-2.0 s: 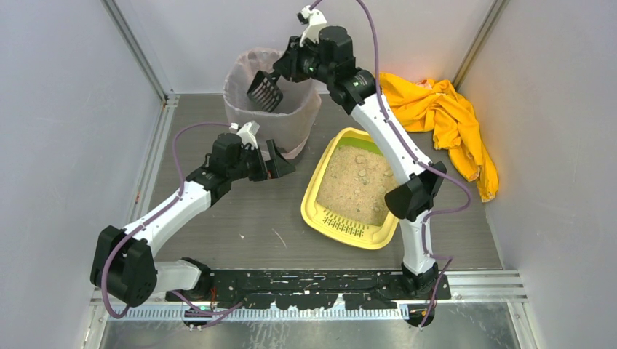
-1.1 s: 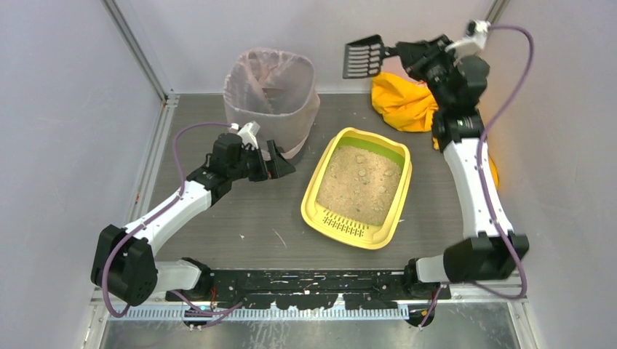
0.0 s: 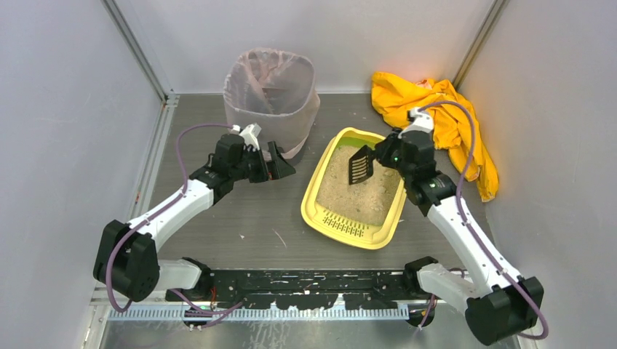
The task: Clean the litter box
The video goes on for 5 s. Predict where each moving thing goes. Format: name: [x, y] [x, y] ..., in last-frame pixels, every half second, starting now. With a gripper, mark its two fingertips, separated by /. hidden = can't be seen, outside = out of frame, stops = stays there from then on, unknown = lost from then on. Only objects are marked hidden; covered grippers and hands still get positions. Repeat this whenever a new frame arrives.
robot's right gripper: [379, 145]/[383, 146] [381, 140]/[386, 141] [379, 142]/[384, 143] [373, 147]/[378, 148] [384, 146]/[389, 147] [378, 153]/[383, 154] [375, 151]/[380, 152] [372, 150]/[376, 151] [370, 151]/[373, 153] [370, 153]/[373, 155] [378, 154]/[380, 156]

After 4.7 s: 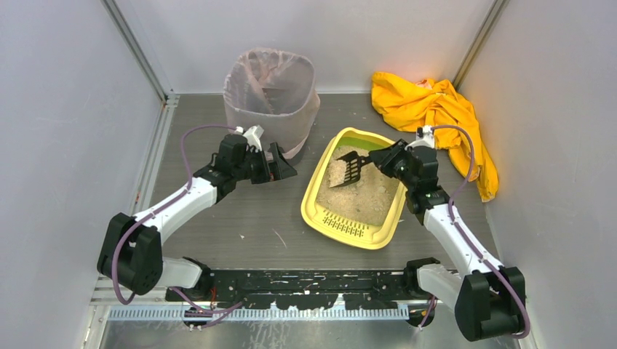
black slotted litter scoop: [356, 166] [367, 162] [371, 160] [375, 157] [379, 152] [378, 153] [375, 159] [376, 157] [367, 131] [341, 111] [310, 107]
small beige litter clump: hidden [352, 165] [352, 162] [355, 158] [361, 155] [365, 158] [362, 165] [363, 163] [354, 140] hidden hidden
robot's right gripper: [371, 152]/[374, 154] [391, 151]/[393, 153] [400, 154]/[401, 156] [405, 148]/[404, 150] [409, 147]/[408, 149] [409, 148]/[408, 151] [400, 151]/[400, 154] [406, 154]/[406, 157] [402, 125]/[402, 127] [369, 74]/[369, 76] [313, 42]/[315, 44]

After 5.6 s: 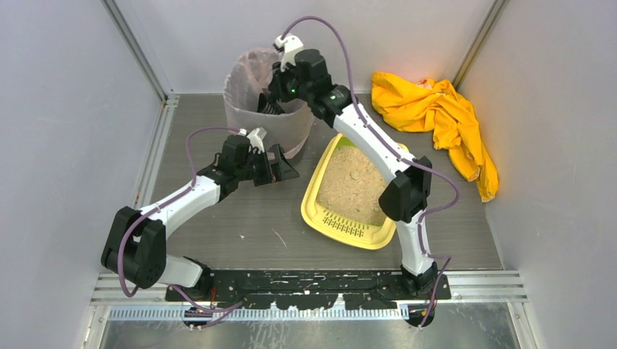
black slotted litter scoop: [272, 101] [284, 93] [313, 75] [363, 91] [369, 138] [371, 167] [363, 166] [356, 168] [360, 168] [366, 166] [370, 167]
round beige litter clump: [355, 174] [355, 174] [355, 174] [355, 174] [355, 174] [353, 174] [347, 174] [341, 173] [344, 172] [351, 168] [354, 169]
robot's right gripper: [269, 88]/[273, 86] [251, 87]/[255, 83] [325, 38]/[330, 37] [380, 75]/[385, 76] [382, 143]/[387, 144] [379, 147]/[384, 148] [370, 150]/[374, 151] [363, 154]/[367, 156] [377, 153]/[380, 155] [390, 156]/[392, 159] [400, 151]/[401, 153]

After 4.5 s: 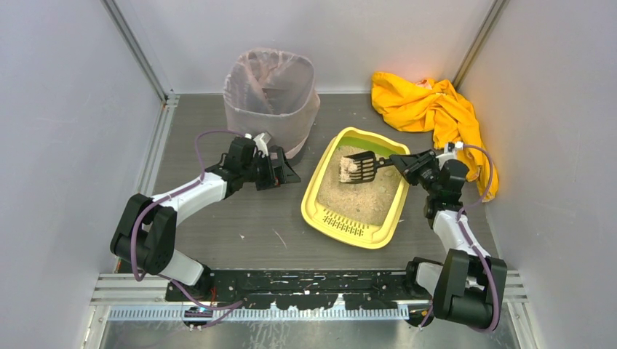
black slotted litter scoop: [366, 166] [370, 167] [373, 168] [369, 149] [363, 124] [350, 91] [308, 60] [273, 83] [277, 85] [351, 73] [375, 134]
round beige litter clump: [351, 168] [354, 169] [358, 169] [355, 154] [351, 135] [340, 106] [299, 76] hidden hidden hidden hidden
robot's right gripper: [391, 156]/[392, 158] [401, 150]/[402, 153] [404, 162]/[404, 164] [403, 162]/[403, 165] [409, 137]/[409, 139] [382, 79]/[383, 82] [331, 37]/[332, 39] [275, 66]/[279, 64] [272, 70]/[276, 67] [365, 37]/[371, 37] [384, 122]/[390, 123]

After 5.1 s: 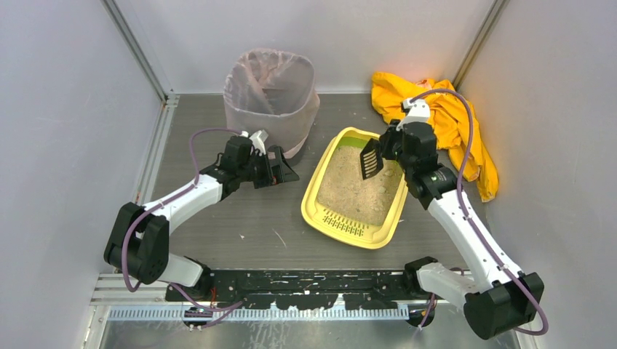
black slotted litter scoop: [375, 156] hidden hidden hidden hidden [371, 162] [366, 167] [364, 166] [363, 166] [363, 165] [369, 158]
robot's right gripper: [381, 137]/[386, 137] [356, 142]/[361, 141] [364, 132]/[369, 131] [367, 137]/[372, 136] [362, 141]/[367, 140] [372, 144]/[376, 144] [368, 149]/[373, 150] [369, 151]/[373, 152] [376, 153]/[379, 154] [382, 152]/[385, 154] [396, 148]/[397, 150]

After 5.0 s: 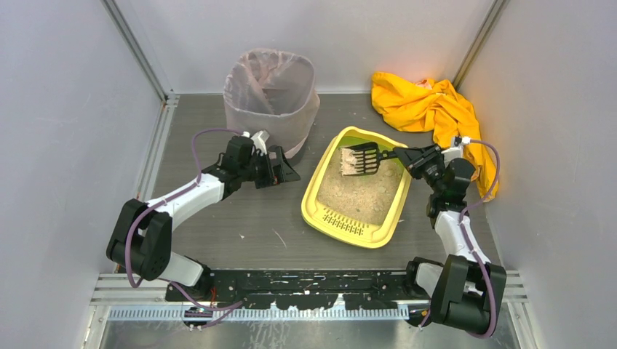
black slotted litter scoop: [369, 158] [373, 158] [375, 158] [378, 159] [379, 153] [368, 119] [336, 76] [297, 75] [279, 81] [302, 86] [353, 122]
elongated beige litter clump: [350, 160] [356, 159] [361, 159] [365, 159] [364, 159] [352, 128] [322, 89] [285, 95] hidden hidden hidden
robot's right gripper: [396, 148]/[397, 150] [405, 152]/[405, 155] [411, 151]/[410, 153] [410, 154]/[410, 156] [412, 148]/[412, 151] [407, 110]/[407, 113] [363, 59]/[364, 62] [311, 51]/[314, 53] [274, 65]/[279, 63] [317, 57]/[322, 55] [380, 98]/[385, 98]

